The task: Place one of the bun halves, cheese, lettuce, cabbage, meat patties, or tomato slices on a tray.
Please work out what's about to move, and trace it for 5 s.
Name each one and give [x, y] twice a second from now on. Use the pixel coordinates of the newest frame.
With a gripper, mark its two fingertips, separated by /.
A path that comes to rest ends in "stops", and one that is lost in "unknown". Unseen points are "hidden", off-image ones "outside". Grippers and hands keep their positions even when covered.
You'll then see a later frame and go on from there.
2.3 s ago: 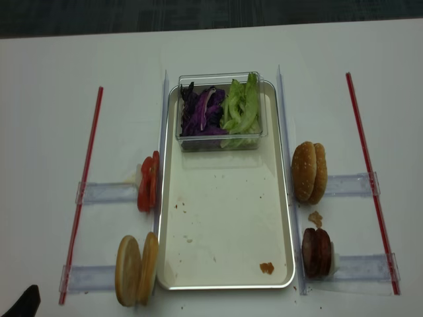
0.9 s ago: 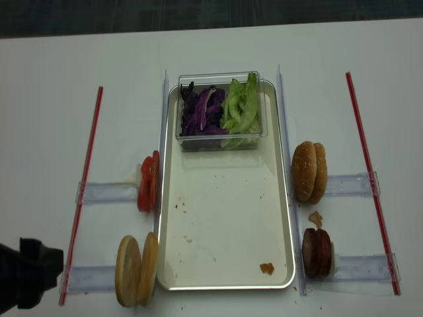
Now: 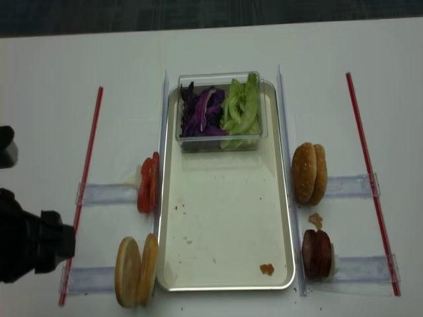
black robot gripper: [43, 238]/[71, 246] [77, 247]/[106, 254] [111, 255]/[140, 263] [126, 260]/[155, 268] [135, 263]/[164, 271] [144, 267]/[173, 275] [144, 270]/[169, 276] [139, 272]/[160, 276] [135, 274]/[151, 277] [133, 271]/[148, 274] [133, 264]/[147, 267]

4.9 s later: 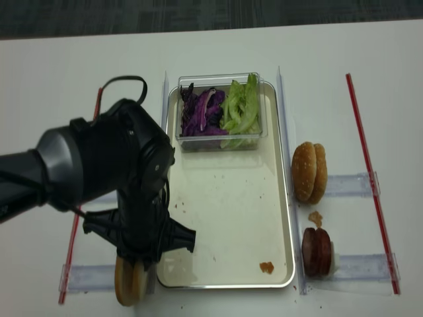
plain bun half: [139, 267] [146, 256] [157, 254] [188, 244] [217, 233] [222, 222] [223, 219] [225, 218] [226, 219] [231, 221] [235, 223]
black robot gripper: [132, 267]/[147, 270] [135, 254]/[149, 258] [146, 254]/[160, 257] [176, 245]/[189, 247] [204, 236]/[216, 236] [209, 228]/[221, 226] [210, 225]/[222, 223] [210, 225]/[222, 222] [208, 224]/[224, 218] [199, 219]/[217, 214] [190, 213]/[210, 209]

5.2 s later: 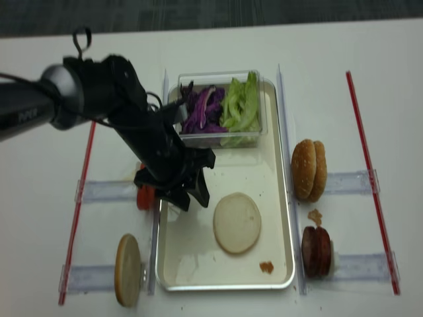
black robot gripper: [186, 211]/[206, 207] [153, 196]/[176, 194] [126, 179]/[151, 179] [119, 176]/[145, 176] [89, 162]/[115, 161] [64, 152]/[92, 150] [46, 168]/[76, 166] [27, 214]/[58, 214] [7, 259]/[40, 262] [3, 274]/[36, 279] [2, 283]/[34, 290]

